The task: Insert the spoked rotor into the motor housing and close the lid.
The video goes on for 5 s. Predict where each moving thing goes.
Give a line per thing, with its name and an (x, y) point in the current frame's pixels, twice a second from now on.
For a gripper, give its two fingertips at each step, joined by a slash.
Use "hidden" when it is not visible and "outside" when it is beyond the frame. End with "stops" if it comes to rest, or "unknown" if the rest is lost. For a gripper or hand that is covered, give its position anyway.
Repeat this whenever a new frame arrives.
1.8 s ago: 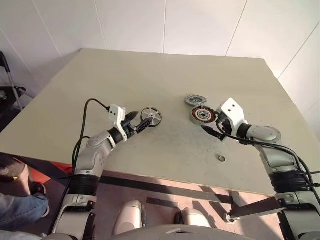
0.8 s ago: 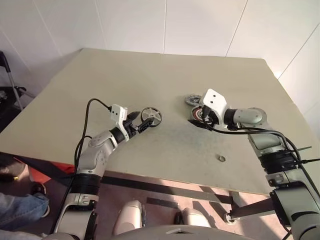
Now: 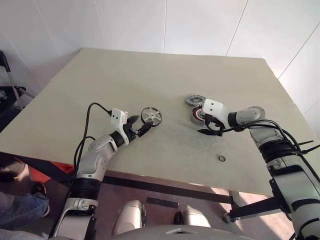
motor housing with copper coils: (203, 116) (203, 116) (201, 117) (196, 121) (195, 125) (193, 127) (194, 128) (195, 128) (196, 128) (195, 128) (193, 127)
round grey lid: (196, 100) (195, 101) (191, 100) (180, 106) (182, 111) (178, 111) (179, 111) (180, 112) (181, 112) (180, 112) (178, 112)
small metal ring: (222, 158) (222, 158) (222, 158) (222, 158) (222, 159) (222, 158) (222, 159) (223, 159) (225, 159) (221, 147) (205, 123)
right gripper: (197, 131)/(201, 114) (198, 125)/(201, 116) (198, 127)/(200, 118) (193, 134)/(197, 124) (194, 137)/(198, 127) (194, 142)/(197, 125) (203, 150)/(207, 134) (212, 158)/(217, 143) (221, 162)/(225, 151) (219, 150)/(221, 144) (204, 126)/(206, 121)

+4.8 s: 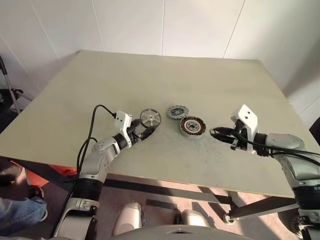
spoked rotor: (150, 119) (149, 117) (149, 116) (149, 116) (149, 116) (150, 116) (153, 116) (166, 115) (181, 113) (193, 123) (195, 123)
small metal ring: (213, 132) (201, 124) (193, 125) (194, 125) stops
left gripper: (142, 119)/(157, 125) (142, 119)/(157, 125) (142, 119)/(157, 125) (142, 119)/(157, 125) (141, 120)/(155, 124) (138, 121)/(150, 119) (150, 114)/(158, 110) (163, 114)/(167, 111) (178, 113)/(181, 111) (189, 124)/(192, 121) (191, 124)/(195, 120)
right gripper: (210, 134)/(213, 129) (199, 126)/(202, 122) (190, 127)/(194, 123) (191, 129)/(197, 119) (189, 127)/(200, 113) (186, 113)/(198, 98) (186, 112)/(198, 98) (199, 106)/(212, 93) (214, 99)/(228, 88) (224, 96)/(238, 84) (226, 96)/(240, 85)

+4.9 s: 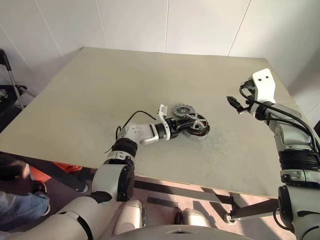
motor housing with copper coils: (196, 128) (196, 128) (196, 128) (196, 128) (196, 128) (196, 128) (196, 128) (196, 128) (196, 128) (196, 126) (197, 121)
round grey lid: (183, 110) (184, 111) (183, 110) (184, 110) (184, 110) (184, 110) (183, 110) (183, 110) (183, 110) (190, 111) (208, 112)
left gripper: (191, 124)/(194, 121) (190, 125)/(197, 118) (187, 122)/(195, 115) (174, 119)/(182, 111) (162, 118)/(169, 111) (158, 117)/(165, 110) (154, 118)/(162, 111) (152, 119)/(160, 112) (151, 121)/(158, 115) stops
right gripper: (226, 96)/(241, 86) (226, 95)/(239, 85) (219, 97)/(234, 86) (194, 110)/(208, 98) (189, 127)/(203, 116) (196, 126)/(208, 113) (205, 133)/(211, 114) (213, 141)/(208, 119) (211, 141)/(204, 120) (208, 138)/(201, 119) (208, 134)/(201, 116)

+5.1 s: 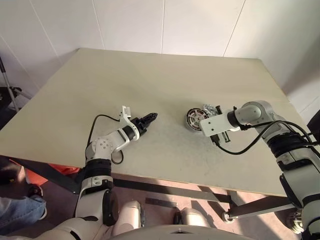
motor housing with copper coils: (197, 120) (190, 125) (174, 127) stops
round grey lid: (212, 112) (210, 127) (201, 139) (198, 134) (196, 134) (195, 134) (195, 134) (194, 134) (196, 136) (196, 136) (198, 133)
spoked rotor: (198, 119) (190, 124) (174, 125) (173, 120) (172, 122) stops
left gripper: (150, 121)/(158, 114) (149, 121)/(157, 115) (147, 123)/(154, 116) (149, 124)/(156, 118) (154, 124)/(161, 118) (156, 125)/(164, 119) (156, 126)/(163, 120) (155, 127)/(163, 121) (155, 129)/(162, 123) stops
right gripper: (208, 134)/(202, 116) (191, 135)/(195, 119) (169, 133)/(175, 119) (179, 127)/(187, 120) (204, 130)/(210, 131) (208, 135)/(212, 137) (201, 139)/(202, 142) (198, 140)/(198, 145) (202, 144)/(206, 148) (199, 144)/(202, 148) (196, 135)/(197, 139)

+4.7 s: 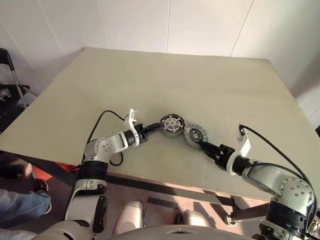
round grey lid: (196, 136) (199, 131) (198, 128) (197, 128) (176, 124) (171, 124) (171, 124) (171, 124) (171, 119) (171, 121) (172, 122)
left gripper: (155, 129)/(162, 125) (155, 129)/(162, 125) (155, 130)/(162, 125) (155, 130)/(162, 125) (155, 130)/(162, 125) (146, 126)/(152, 120) (143, 123)/(150, 118) (143, 124)/(150, 119) (146, 125)/(153, 121) stops
right gripper: (198, 142)/(201, 146) (194, 131)/(194, 134) (195, 120)/(199, 128) (190, 113)/(196, 127) (162, 105)/(172, 117) (165, 111)/(179, 109) (165, 122)/(179, 113) (163, 127)/(177, 116) (165, 119)/(178, 111) (165, 122)/(178, 113) (165, 123)/(178, 114)

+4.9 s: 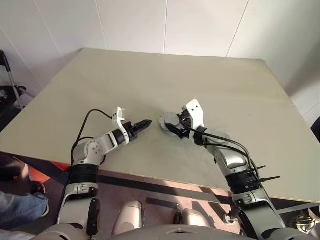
left gripper: (146, 125)/(153, 121) (146, 127)/(153, 122) (146, 127)/(153, 124) (150, 124)/(157, 120) (154, 121)/(161, 116) (158, 119)/(165, 113) (163, 119)/(171, 112) (168, 120)/(174, 114) (168, 121)/(172, 118) stops
right gripper: (165, 123)/(178, 114) (165, 123)/(178, 114) (166, 122)/(178, 113) (167, 124)/(179, 115) (168, 125)/(181, 116) (170, 126)/(182, 116) (169, 126)/(182, 116) (169, 126)/(182, 116) (172, 131)/(184, 120) (181, 136)/(191, 129) (185, 128)/(193, 133)

